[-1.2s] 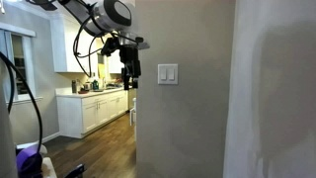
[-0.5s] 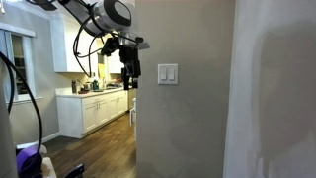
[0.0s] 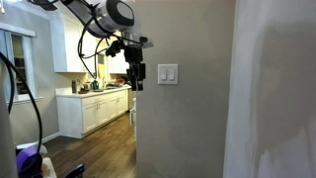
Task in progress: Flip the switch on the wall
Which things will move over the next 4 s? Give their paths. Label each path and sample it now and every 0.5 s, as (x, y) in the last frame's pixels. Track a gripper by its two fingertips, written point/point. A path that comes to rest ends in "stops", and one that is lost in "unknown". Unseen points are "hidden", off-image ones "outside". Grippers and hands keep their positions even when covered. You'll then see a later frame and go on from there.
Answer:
black robot gripper: (134, 90)/(140, 90) (147, 89)/(152, 88) (161, 87)/(163, 86) (166, 85)/(168, 84) (165, 83)/(167, 82) (165, 81)/(167, 81) (165, 80)/(166, 80) (163, 81)/(165, 81) (166, 84)/(167, 83)

